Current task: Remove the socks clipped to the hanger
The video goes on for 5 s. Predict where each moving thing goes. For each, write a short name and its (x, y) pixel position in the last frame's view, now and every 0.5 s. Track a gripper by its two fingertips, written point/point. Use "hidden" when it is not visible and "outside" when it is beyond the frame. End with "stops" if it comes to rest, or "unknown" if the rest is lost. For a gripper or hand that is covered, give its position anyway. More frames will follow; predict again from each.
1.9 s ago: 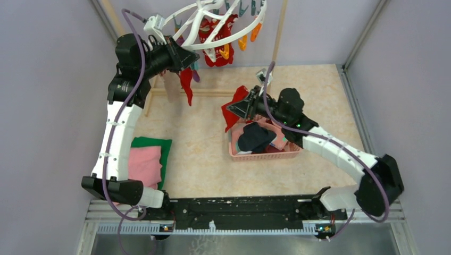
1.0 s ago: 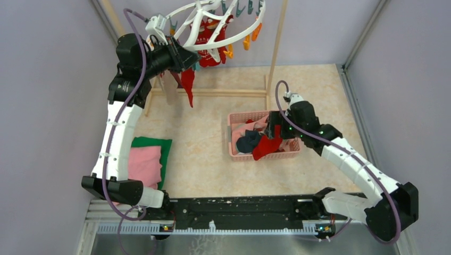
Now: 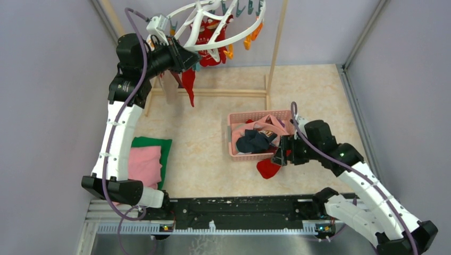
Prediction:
red sock: (271, 166) (270, 165) (267, 157) (266, 147) (270, 146) (274, 145) stops
red sock with white trim: (189, 85) (188, 85) (187, 85) (186, 85) (187, 85) (188, 85) (188, 85) (190, 87) (208, 84) (237, 74) (225, 88)
beige sock with red cuff: (171, 85) (171, 85) (170, 85) (169, 85) (170, 85) (170, 85) (170, 85) (169, 84) (171, 89) (184, 102) (191, 89)
robot's left gripper: (199, 56)/(200, 56) (199, 56)/(200, 56) (199, 55)/(200, 55) (199, 55)/(200, 55) (199, 55)/(201, 55) (200, 55)/(201, 56) (200, 56)/(202, 56) (198, 58)/(204, 59) (196, 73)/(208, 82) (189, 79)/(202, 90) (195, 83)/(205, 94)
robot's right gripper: (272, 160)/(286, 158) (271, 162)/(288, 165) (273, 147)/(273, 147) (264, 131)/(264, 131) (266, 137)/(278, 140) (259, 105)/(278, 105) (197, 113)/(212, 99) (179, 82)/(181, 81) (199, 84)/(199, 84) (234, 66)/(234, 66) (220, 84)/(220, 84)

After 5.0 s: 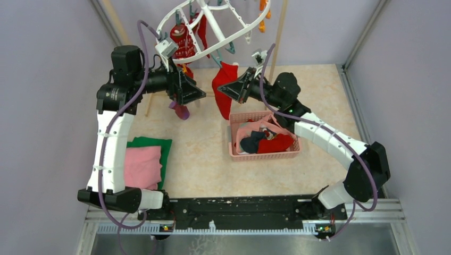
red sock with white trim: (224, 89) (219, 91) (215, 92) (213, 93) (210, 94) (209, 95) (209, 96) (208, 97) (208, 96) (209, 96) (211, 98)
beige sock with red cuff: (191, 88) (186, 89) (180, 89) stops
robot's left gripper: (196, 83)/(205, 93) (202, 95)/(208, 103) (193, 73)/(204, 82) (200, 85)/(207, 90) (207, 89)/(207, 89) (206, 88)/(206, 88) (206, 89)/(206, 89) stops
robot's right gripper: (218, 87)/(218, 87) (209, 91)/(209, 90) (208, 94)/(208, 93) (206, 96)/(206, 95) (204, 99)/(207, 90) (227, 81)/(242, 71) (194, 64)/(207, 58) (184, 61)/(198, 55) (190, 59)/(197, 56) (192, 54)/(195, 52) (198, 57)/(201, 56)

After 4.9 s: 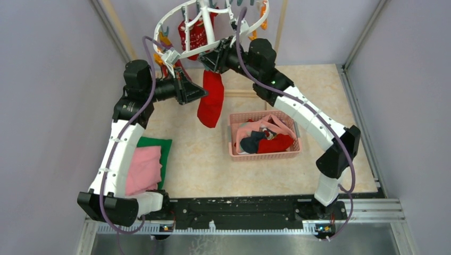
red sock with white trim: (211, 98) (211, 97) (211, 97) (210, 97) (209, 98) (209, 102) (210, 112) (209, 114) (240, 116) (252, 128) (264, 139)
robot's left gripper: (208, 92)/(208, 92) (208, 92)/(208, 92) (208, 92)/(208, 92) (208, 92)/(208, 92) (208, 91)/(208, 91) (208, 92)/(208, 92) (210, 98)/(210, 98) (211, 100)/(211, 100) (203, 87)/(212, 97) (189, 89)/(202, 101) (165, 77)/(178, 84)
robot's right gripper: (198, 57)/(201, 56) (197, 57)/(202, 54) (196, 59)/(202, 56) (194, 63)/(202, 59) (194, 57)/(199, 54) (198, 55)/(200, 54) (208, 99)/(220, 87) (209, 109)/(209, 107) (243, 110)/(243, 110) (267, 140)/(268, 140) (259, 109)/(279, 105)

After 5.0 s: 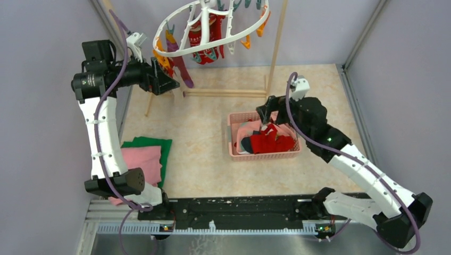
beige sock with red cuff: (171, 83) (168, 82) (165, 82) (177, 84) (197, 88) (216, 94) (218, 101) (204, 98) (184, 88) (173, 84) (168, 81)
robot's left gripper: (165, 77)/(178, 83) (140, 72)/(154, 74) (135, 73)/(148, 74) (135, 75)/(149, 77) (138, 79)/(151, 81) (143, 77)/(155, 80) (171, 81)/(180, 89) (186, 88)/(194, 94) (185, 74)/(196, 78) (173, 66)/(188, 72) (145, 66)/(162, 69)
robot's right gripper: (256, 108)/(277, 103) (178, 103)/(194, 88) (158, 102)/(172, 89) (174, 96)/(174, 96) (197, 83)/(197, 83) (248, 86)/(248, 86) (226, 103)/(226, 103) (216, 113)/(217, 111) (210, 117)/(210, 116) (186, 110)/(196, 98) (149, 86)/(163, 76)

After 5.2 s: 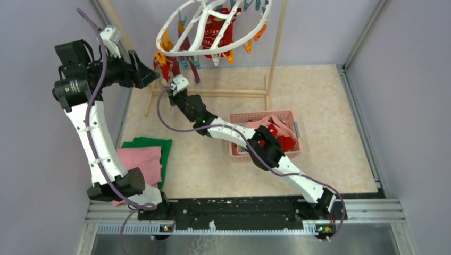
beige sock with red cuff: (166, 80) (185, 85) (199, 88) (214, 94) (223, 99) (217, 104) (216, 103) (216, 100) (217, 104) stops
robot's left gripper: (142, 71)/(158, 74) (145, 75)/(160, 79) (146, 75)/(161, 82) (157, 77)/(168, 85) (195, 98)/(200, 109) (207, 99)/(209, 110) (209, 103)/(209, 103) (214, 104)/(214, 104) (214, 105)/(214, 105) stops
robot's right gripper: (165, 85)/(165, 85) (175, 83)/(175, 83) (205, 82)/(205, 82) (215, 92)/(215, 92) (217, 95)/(217, 95) (210, 107)/(210, 107) (209, 110)/(209, 108) (210, 79)/(221, 71) (196, 76)/(208, 67) (194, 70)/(199, 67) (196, 64)/(199, 62)

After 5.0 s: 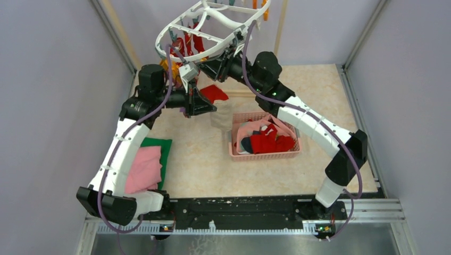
beige sock with red cuff: (219, 106) (237, 127) (239, 132) (240, 136) stops
robot's left gripper: (217, 108)/(217, 108) (233, 124)/(233, 124) (244, 132)/(244, 132) (246, 123)/(246, 123) (241, 139)/(243, 143) (238, 135)/(240, 153) (217, 133)/(219, 155) (181, 99)/(195, 113) (192, 92)/(199, 97) (198, 89)/(198, 89) (198, 89)/(198, 89)
robot's right gripper: (196, 64)/(199, 62) (203, 64)/(205, 63) (205, 62)/(207, 61) (206, 65)/(208, 64) (207, 66)/(209, 64) (209, 67)/(211, 66) (215, 64)/(217, 63) (220, 67)/(222, 65) (218, 77)/(221, 74) (217, 82)/(224, 76) (207, 102)/(220, 89)

